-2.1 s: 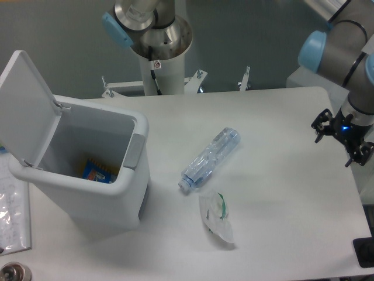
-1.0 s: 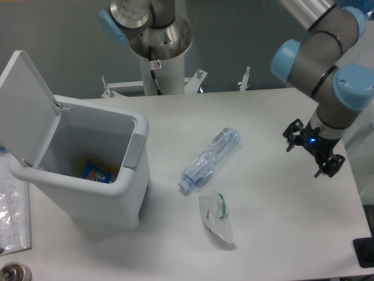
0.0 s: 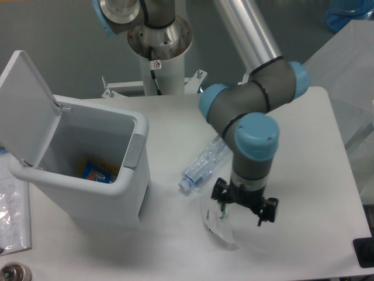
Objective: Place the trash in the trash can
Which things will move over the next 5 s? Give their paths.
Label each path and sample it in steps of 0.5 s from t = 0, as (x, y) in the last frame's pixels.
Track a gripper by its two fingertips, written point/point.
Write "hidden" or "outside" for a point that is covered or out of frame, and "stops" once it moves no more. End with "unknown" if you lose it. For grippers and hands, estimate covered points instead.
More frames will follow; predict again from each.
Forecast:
crumpled white and green plastic wrapper: (216, 216) (216, 216) (217, 217) (224, 223) (231, 229) (223, 229) (192, 210) (145, 170) (112, 153) (109, 176) (109, 176)
gripper: (260, 223)/(225, 210) (234, 222)/(201, 213) (230, 222)/(198, 213) (217, 219)/(216, 219) (218, 219)/(218, 219) (208, 226)/(208, 226) (176, 199)/(176, 199) (129, 144)/(129, 144) (97, 122)/(72, 105) (117, 132)/(78, 107) (235, 174)/(193, 157)

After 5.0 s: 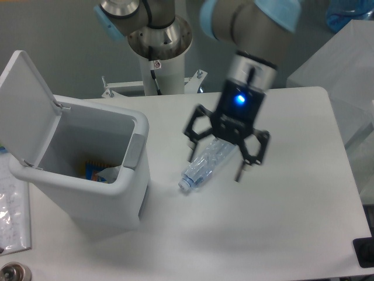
clear plastic bottle: (210, 159) (210, 159) (210, 159) (210, 159) (210, 159) (210, 159) (209, 158) (213, 176) (210, 191) (190, 182) (144, 153)
gripper: (235, 174)/(193, 157) (256, 199)/(218, 185) (224, 193)/(194, 176) (200, 193)/(174, 175) (199, 194)/(174, 176) (193, 192)/(178, 182) (188, 190)/(185, 188) (193, 211)/(192, 210) (203, 222)/(202, 221) (186, 200)/(184, 199) (132, 153)/(129, 152)

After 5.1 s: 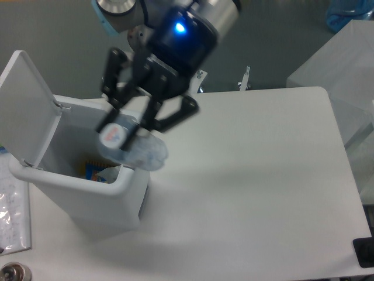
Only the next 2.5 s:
crumpled white and green plastic wrapper: (109, 176) hidden hidden (117, 162) stops
clear plastic bottle: (134, 147) (119, 153) (103, 160) (90, 167) (87, 169) (87, 169)
gripper: (117, 137)/(114, 135) (58, 124)/(56, 123) (66, 150)/(39, 123) (136, 173)/(93, 139) (264, 202)/(221, 183) (319, 208)/(280, 189)

